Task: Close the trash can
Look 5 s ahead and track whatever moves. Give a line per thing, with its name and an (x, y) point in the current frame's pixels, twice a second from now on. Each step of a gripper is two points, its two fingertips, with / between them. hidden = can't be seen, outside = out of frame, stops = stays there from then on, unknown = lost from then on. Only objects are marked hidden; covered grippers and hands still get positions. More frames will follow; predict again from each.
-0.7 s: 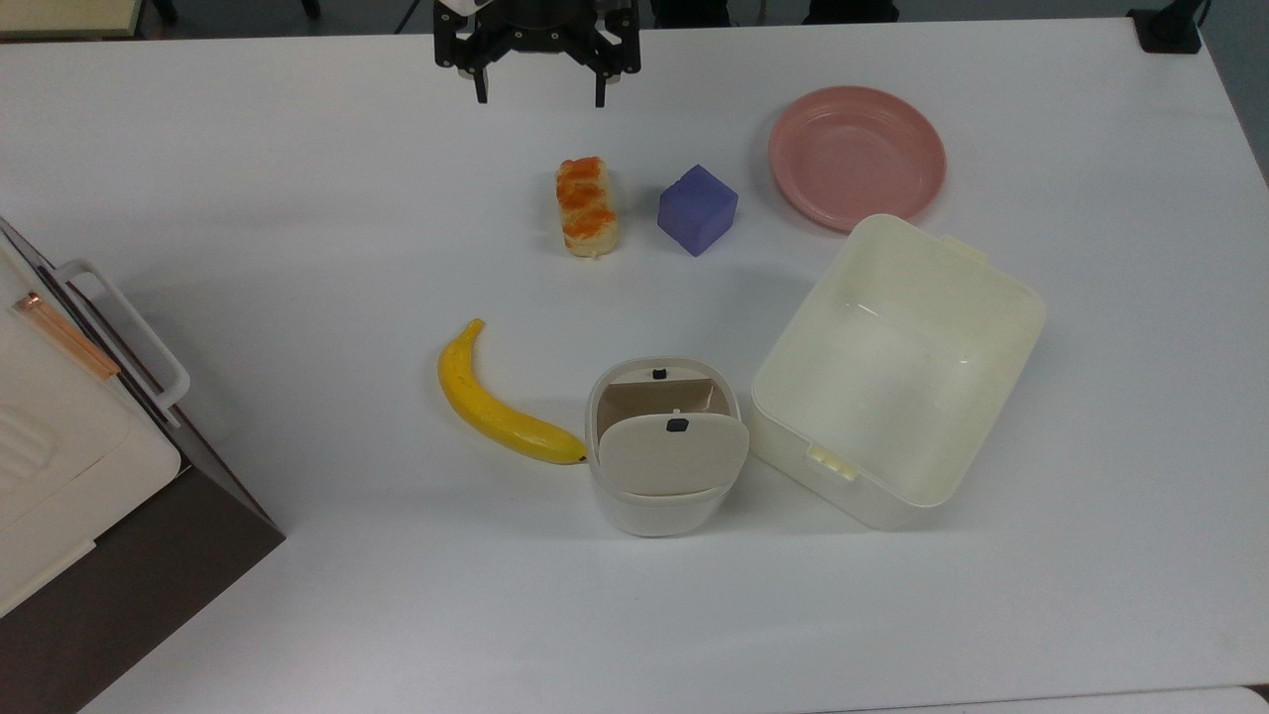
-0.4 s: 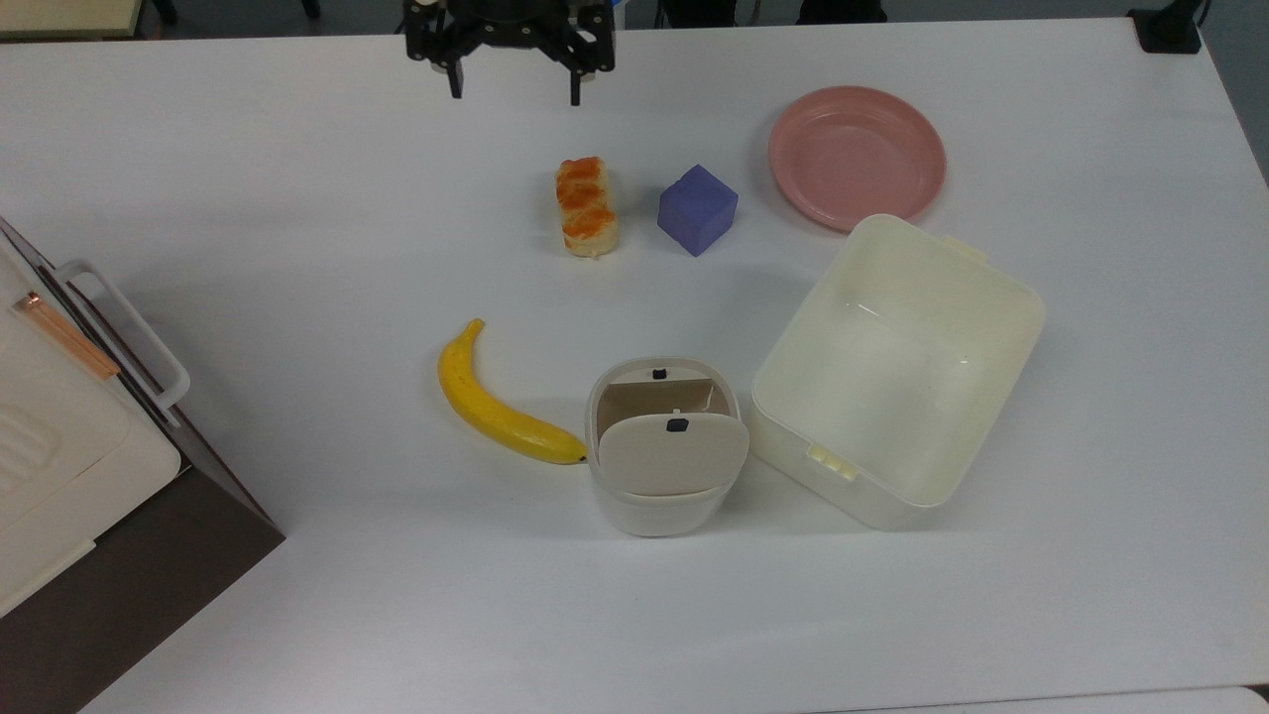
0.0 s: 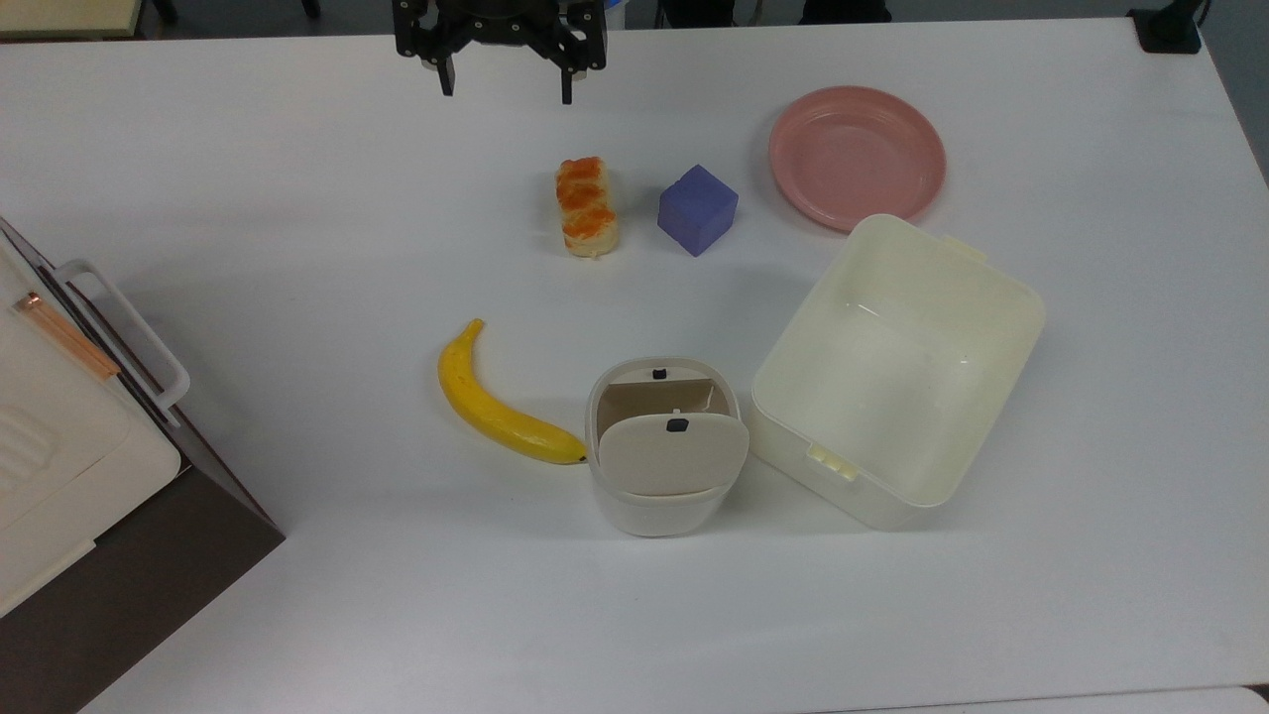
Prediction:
beige trash can lid: (672, 454) (672, 454) (672, 454) (672, 454) (672, 454) (672, 454) (671, 446) (666, 431) stops
gripper: (455, 89)/(563, 97) (455, 89)/(563, 97) (480, 101)/(568, 101) (562, 170)/(563, 170) (613, 320)/(614, 320) (664, 440)/(665, 440) (663, 446)/(664, 446) (656, 432)/(657, 432) stops

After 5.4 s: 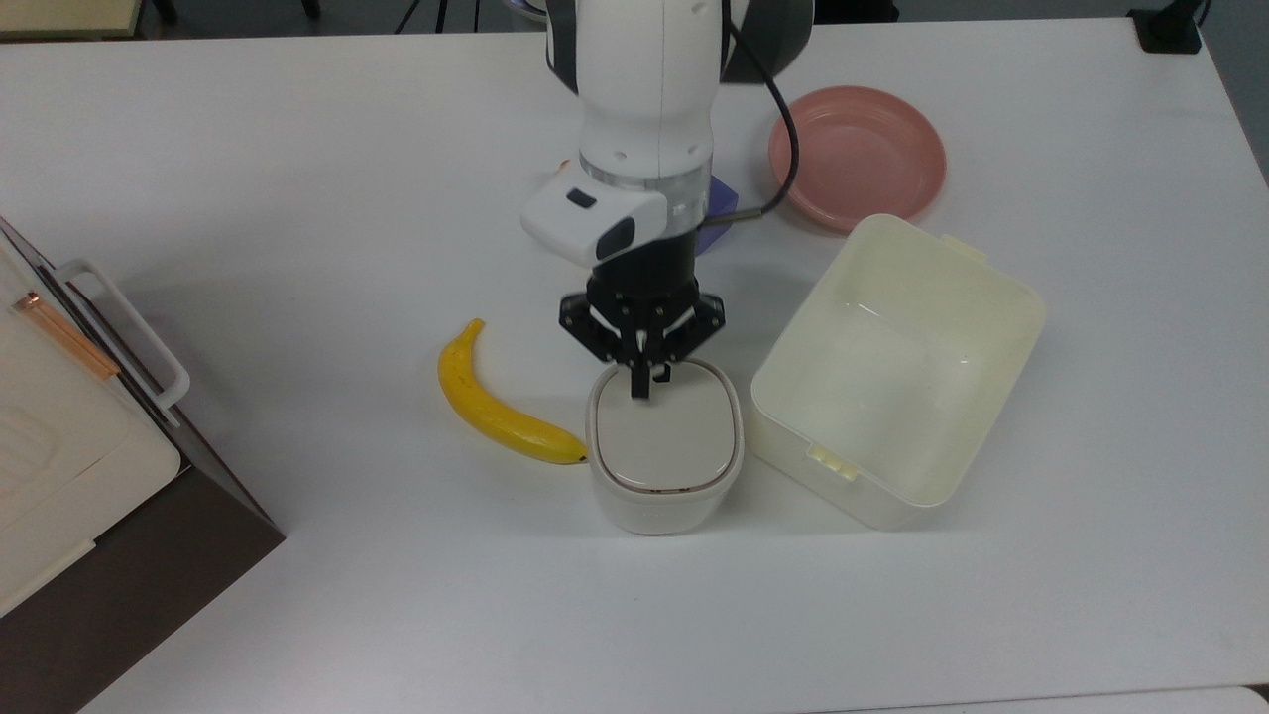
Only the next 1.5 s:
gripper: (642, 396)/(643, 396) (559, 246)/(629, 251) (495, 134)/(602, 139) (477, 121)/(586, 127)

